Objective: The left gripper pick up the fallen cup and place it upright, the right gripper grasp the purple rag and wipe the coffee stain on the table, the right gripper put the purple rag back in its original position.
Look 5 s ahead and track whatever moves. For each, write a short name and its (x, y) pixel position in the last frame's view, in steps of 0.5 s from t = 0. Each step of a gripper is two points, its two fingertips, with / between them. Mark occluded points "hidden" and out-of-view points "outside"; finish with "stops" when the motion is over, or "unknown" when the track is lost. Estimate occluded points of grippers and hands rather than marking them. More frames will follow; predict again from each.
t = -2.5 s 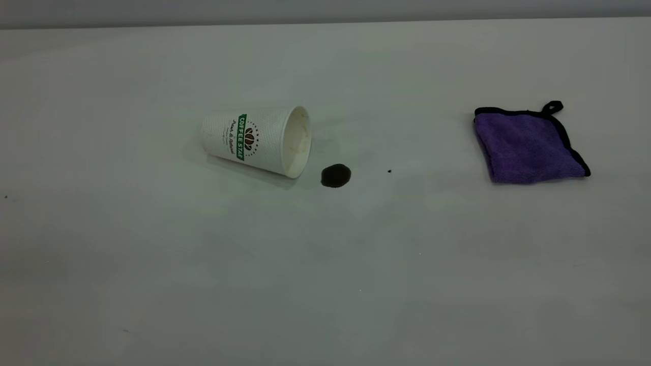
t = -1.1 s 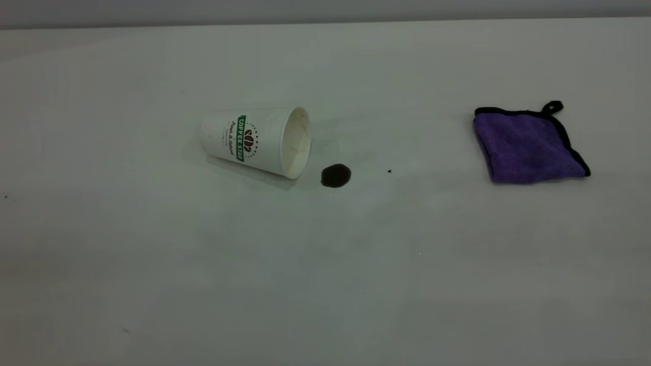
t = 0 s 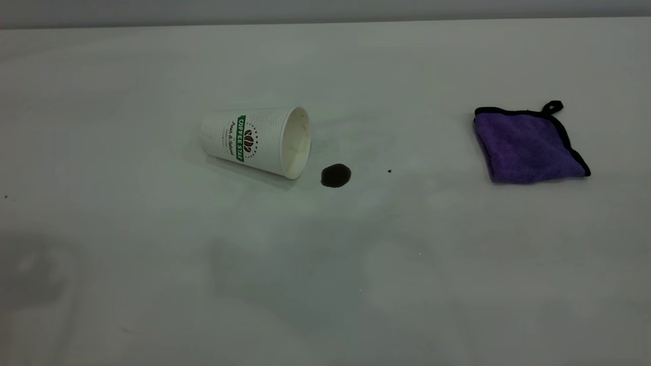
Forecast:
white paper coffee cup: (258, 141) (258, 141) (258, 141) (258, 141) (254, 142) (257, 83) (263, 56) (271, 51) (287, 79) (291, 87) (292, 87)
robot's left gripper: outside outside (232, 11)/(286, 48) (271, 80)/(309, 116) (270, 100)/(292, 126) (265, 62)/(266, 64) outside/(247, 1) (260, 24)/(262, 25) (277, 55)/(279, 56) (270, 58)/(286, 62) outside

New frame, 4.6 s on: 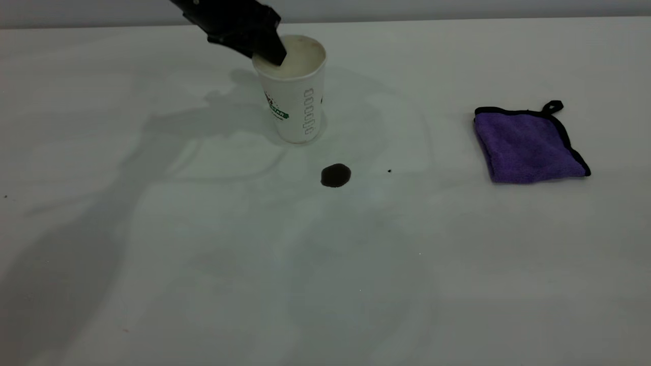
robot's left gripper: (268, 52)/(288, 56) outside outside outside outside outside outside stops
robot's right gripper: outside outside outside outside outside outside outside outside outside outside (637, 43)/outside

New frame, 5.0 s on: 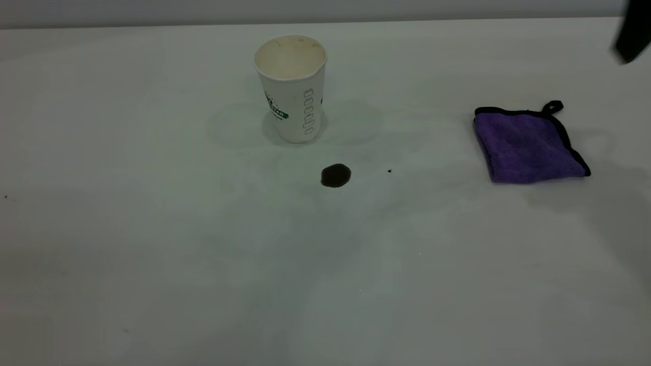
white paper coffee cup: (292, 87) (292, 87) (292, 87) (292, 87) (291, 87) (279, 87) stops
purple rag with black trim: (529, 145) (529, 145) (529, 145) (493, 150) (374, 174) (329, 179) (399, 158) (484, 133) (555, 126) stops
robot's right gripper: (624, 49)/outside (551, 119)/(598, 110) (531, 142)/(571, 133) (522, 145)/(525, 143) (388, 165)/(391, 162) (336, 170)/(339, 168) (379, 162)/(382, 160) (502, 128)/(507, 127) (565, 93)/(590, 85) outside outside

